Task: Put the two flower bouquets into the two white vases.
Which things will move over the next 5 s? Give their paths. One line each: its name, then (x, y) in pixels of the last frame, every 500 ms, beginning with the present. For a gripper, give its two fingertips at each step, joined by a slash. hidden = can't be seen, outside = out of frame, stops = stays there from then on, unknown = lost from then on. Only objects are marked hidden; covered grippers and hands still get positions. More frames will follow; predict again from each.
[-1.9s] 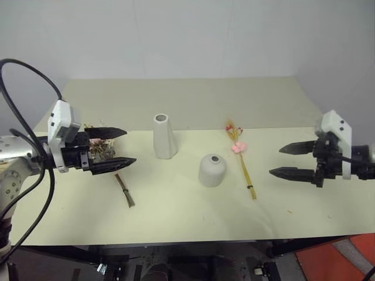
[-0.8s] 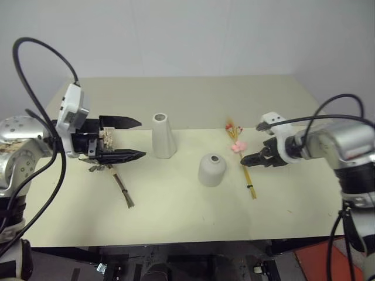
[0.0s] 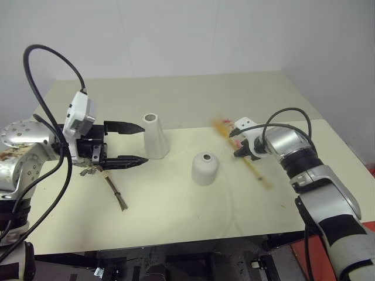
yellow wheat bouquet with pink and red flowers: (238, 148) (256, 78) (235, 61) (225, 61) (217, 67) (217, 75) (217, 71) (221, 67) (219, 70) (216, 77) (214, 84)
right gripper: (235, 153)/(234, 155) (252, 101)/(251, 103) (228, 84)/(226, 86) (215, 86)/(214, 88) (209, 94)/(207, 96) (209, 101)/(207, 103) (210, 96)/(208, 98) (212, 93)/(211, 95) (211, 96)/(209, 98) (209, 102)/(208, 105) (208, 109)/(206, 111)

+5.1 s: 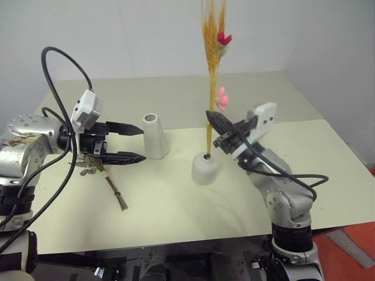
yellow wheat bouquet with pink and red flowers: (213, 85) (214, 89) (209, 92) (220, 108) (221, 111) (229, 109) stops
dried pink rose bouquet: (100, 162) (100, 162) (100, 162) (100, 162) (103, 161) (107, 159) (115, 157) (109, 52) (136, 33) (148, 35) (148, 35)
left gripper: (144, 132)/(146, 158) (142, 132)/(145, 158) (141, 133)/(144, 158) (128, 138)/(139, 153) (119, 169)/(120, 172) (125, 160)/(131, 170) (126, 169)/(126, 171) (129, 91)/(128, 93) (149, 57)/(149, 60) (161, 63)/(161, 65) (160, 62)/(161, 64)
right gripper: (208, 111)/(206, 112) (209, 113)/(207, 115) (204, 115)/(203, 117) (231, 133)/(213, 150) (241, 131)/(235, 157) (240, 115)/(235, 145) (243, 120)/(237, 148) (246, 116)/(238, 141) (249, 119)/(237, 143) (257, 121)/(242, 143) (257, 119)/(243, 142)

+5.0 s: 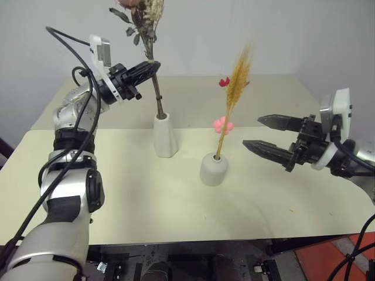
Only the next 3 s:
dried pink rose bouquet: (148, 35) (150, 37) (156, 44) (155, 53) (139, 63) (148, 64) (153, 64)
left gripper: (160, 62)/(161, 64) (162, 64)/(163, 66) (167, 77)/(168, 79) (165, 85)/(166, 88) (144, 94)/(156, 103) (128, 130)/(140, 150) (122, 151)/(132, 178)
right gripper: (257, 119)/(243, 142) (256, 122)/(241, 143) (255, 124)/(240, 145) (256, 122)/(239, 143) (257, 125)/(240, 145) (258, 127)/(242, 147) (261, 131)/(246, 150)

